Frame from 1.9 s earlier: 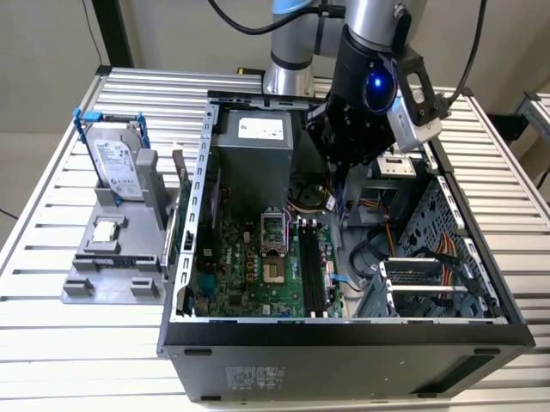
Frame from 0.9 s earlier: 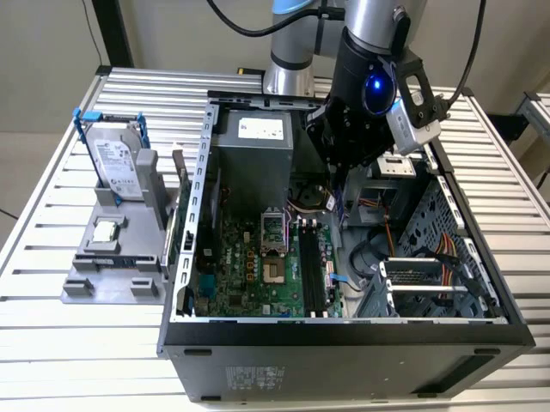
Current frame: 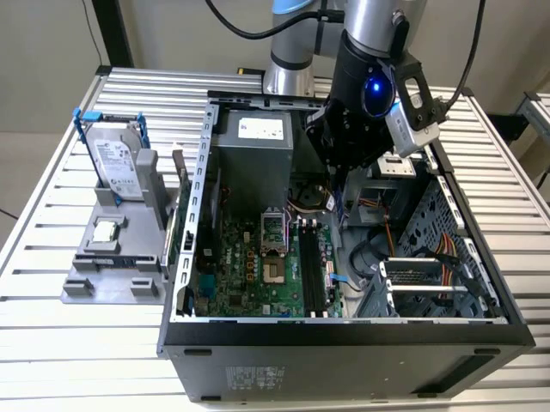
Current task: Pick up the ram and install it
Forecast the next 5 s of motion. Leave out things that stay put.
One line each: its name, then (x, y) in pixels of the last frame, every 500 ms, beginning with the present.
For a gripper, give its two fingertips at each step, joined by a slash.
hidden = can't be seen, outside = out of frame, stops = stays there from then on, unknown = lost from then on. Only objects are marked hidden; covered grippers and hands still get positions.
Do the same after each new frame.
RAM stick: (338, 203) (338, 203) (338, 203) (337, 207) (336, 211) (336, 214) (337, 218) (337, 220) stops
black robot gripper: (335, 193)/(341, 194) (335, 193)/(341, 194) (335, 194)/(341, 195) (334, 198)/(340, 199) (334, 201)/(340, 202) (334, 205)/(340, 206) (334, 208)/(340, 209) (334, 211)/(340, 211) stops

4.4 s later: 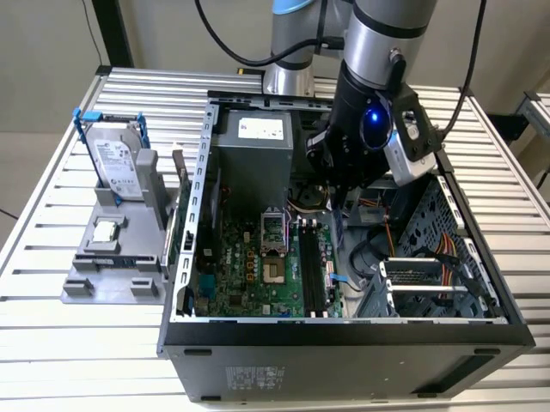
RAM stick: (337, 221) (337, 224) (337, 226) (338, 228) (338, 231) (338, 235) (337, 240) (335, 245) (333, 248) (332, 252) (332, 254)
black robot gripper: (334, 212)/(340, 213) (335, 214)/(341, 215) (335, 216)/(341, 217) (335, 218)/(341, 219) (335, 221)/(341, 222) (334, 226)/(340, 227) (333, 231)/(339, 232) (332, 235)/(338, 236) (331, 239)/(337, 240) (330, 243)/(336, 243) (329, 245)/(335, 246)

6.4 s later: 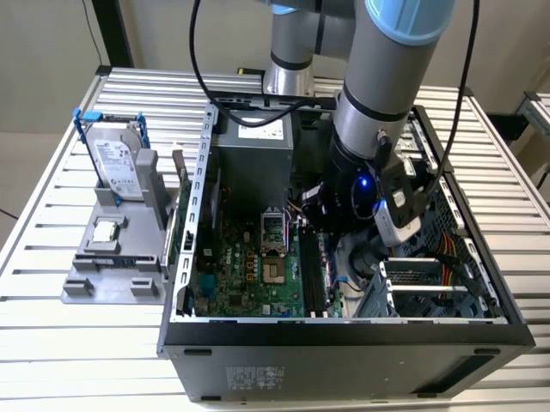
RAM stick: (330, 258) (329, 260) (328, 261) (327, 263) (326, 264) (325, 265) stops
black robot gripper: (327, 251)/(333, 252) (326, 254)/(332, 254) (325, 256)/(331, 257) (325, 258)/(331, 259) (324, 260)/(330, 261) (324, 262)/(330, 263) (323, 264)/(329, 265) stops

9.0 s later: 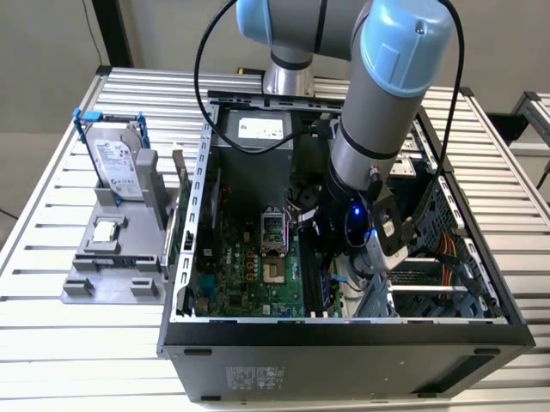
black robot gripper: (321, 270)/(327, 270) (321, 271)/(327, 271) (321, 271)/(327, 272) (321, 272)/(327, 273) (321, 273)/(327, 274) (320, 271)/(328, 272) (319, 268)/(330, 269) (320, 265)/(331, 266) (320, 263)/(331, 263) (320, 260)/(332, 261) (322, 257)/(332, 258)

